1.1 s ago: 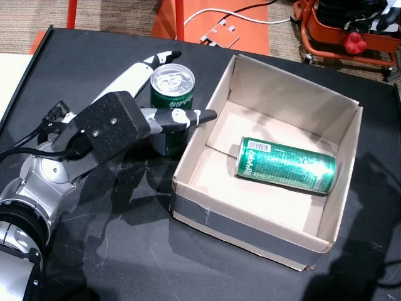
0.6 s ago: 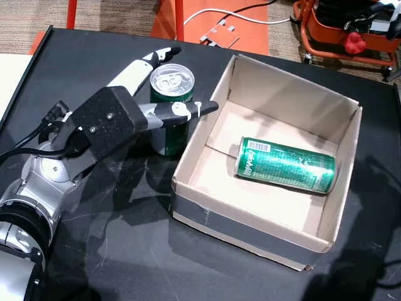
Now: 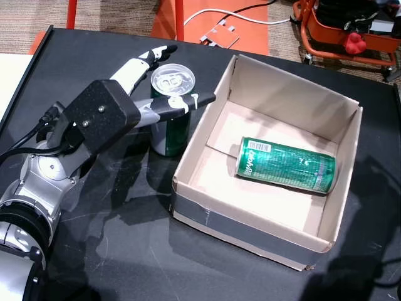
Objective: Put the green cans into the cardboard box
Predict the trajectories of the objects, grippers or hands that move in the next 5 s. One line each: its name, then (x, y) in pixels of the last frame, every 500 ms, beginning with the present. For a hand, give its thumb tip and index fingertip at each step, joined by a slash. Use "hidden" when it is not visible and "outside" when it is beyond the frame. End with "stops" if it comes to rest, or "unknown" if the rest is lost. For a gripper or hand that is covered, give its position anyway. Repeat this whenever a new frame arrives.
green drink can: (170, 111) (170, 111) (171, 111) (171, 110) (158, 105) (147, 82) (144, 36) hidden (264, 49) (262, 85) (262, 101)
left robot hand: (214, 97)/(176, 48) (214, 97)/(175, 50) (211, 101)/(174, 60) (208, 106)/(174, 71) (192, 100)/(167, 70) (180, 75)/(162, 51) (179, 23)/(164, 10) outside (257, 85)/(310, 58) (260, 126)/(308, 97) (263, 145)/(311, 113)

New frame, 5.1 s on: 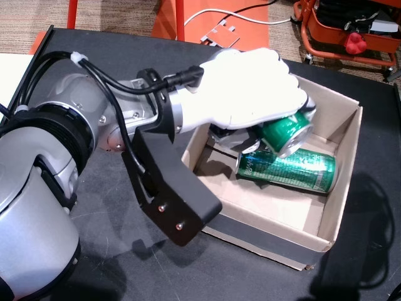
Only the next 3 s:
green drink can: (263, 102) (285, 118) (300, 128) stops
left robot hand: (263, 147)/(311, 114) (263, 160)/(321, 105) (261, 165)/(327, 98) (236, 89)/(250, 39) outside outside outside

